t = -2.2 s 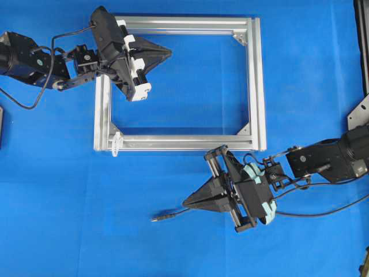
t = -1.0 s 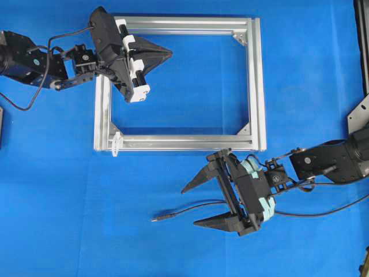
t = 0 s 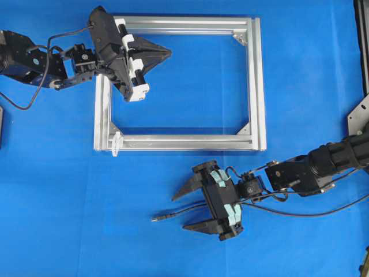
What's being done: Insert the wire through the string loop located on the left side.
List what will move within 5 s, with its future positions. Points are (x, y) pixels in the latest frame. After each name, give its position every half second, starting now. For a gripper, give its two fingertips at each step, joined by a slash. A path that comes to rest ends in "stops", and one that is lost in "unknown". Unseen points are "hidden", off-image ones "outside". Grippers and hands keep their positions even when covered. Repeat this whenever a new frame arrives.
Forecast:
black wire with plug: (259, 209) (259, 208) (260, 207) (260, 205) (260, 205) (260, 205) (260, 200) (259, 177) (254, 167) (248, 168) (244, 169)
robot's right gripper: (183, 232)/(174, 202) (179, 217)/(178, 216) (180, 216)/(180, 215) (182, 214)/(182, 214) (182, 214)/(182, 214) (182, 214)/(182, 214) (182, 213)/(182, 213) (179, 166)/(178, 165) (181, 140)/(181, 139) (160, 146)/(160, 145) (149, 150)/(149, 150)

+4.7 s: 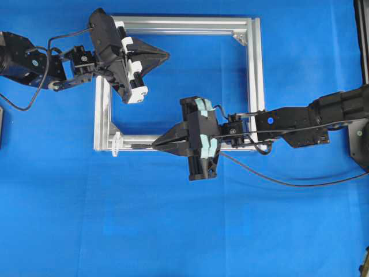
black wire with plug: (246, 168) (244, 170) (243, 170) (243, 170) (243, 170) (241, 170) (237, 170) (229, 168) stops
robot's left gripper: (164, 59)/(165, 61) (164, 59)/(165, 61) (164, 59)/(165, 61) (164, 59)/(165, 61) (164, 59)/(165, 61) (164, 59)/(165, 61) (164, 59)/(165, 61) (164, 59)/(165, 61) (158, 62)/(159, 64) (112, 71)/(112, 73) (85, 77)/(85, 80)
robot's right gripper: (154, 148)/(154, 147) (149, 151)/(149, 150) (149, 149)/(149, 148) (149, 148)/(149, 147) (149, 148)/(149, 148) (149, 148)/(149, 147) (136, 147)/(136, 147) (120, 144)/(120, 143) stops

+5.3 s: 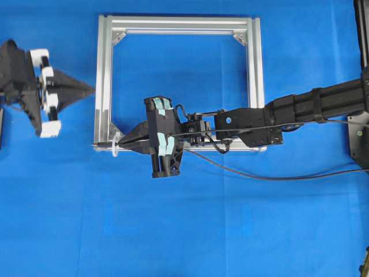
robot's left gripper: (87, 94)/(88, 96) (83, 142)/(82, 144) (85, 134)/(81, 154) (90, 125)/(82, 165) (104, 132)/(98, 169) (104, 132)/(98, 169) (104, 132)/(98, 169) (103, 143)/(102, 148) (103, 141)/(102, 146) (103, 140)/(102, 146) (93, 139)/(92, 145)
robot's right gripper: (120, 143)/(120, 142) (120, 143)/(120, 142) (120, 142)/(120, 142) (120, 142)/(120, 142) (120, 142)/(120, 142) (120, 142)/(120, 142) (120, 142)/(120, 142) (120, 142)/(120, 141) (120, 142)/(120, 141) (120, 163)/(120, 126) (121, 162)/(121, 126)

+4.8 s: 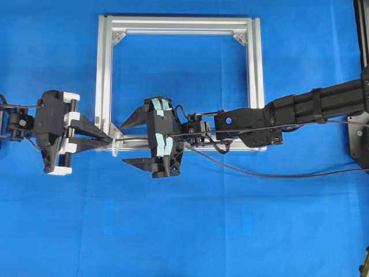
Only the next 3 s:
black wire with plug: (228, 167) (214, 170) (202, 175) (199, 174) (197, 174) (200, 174) (201, 174)
robot's left gripper: (101, 140)/(101, 146) (71, 138)/(70, 144) (46, 135)/(45, 141) (32, 132)/(31, 138) (32, 132)/(31, 138) (36, 119)/(28, 151) (37, 117)/(28, 153)

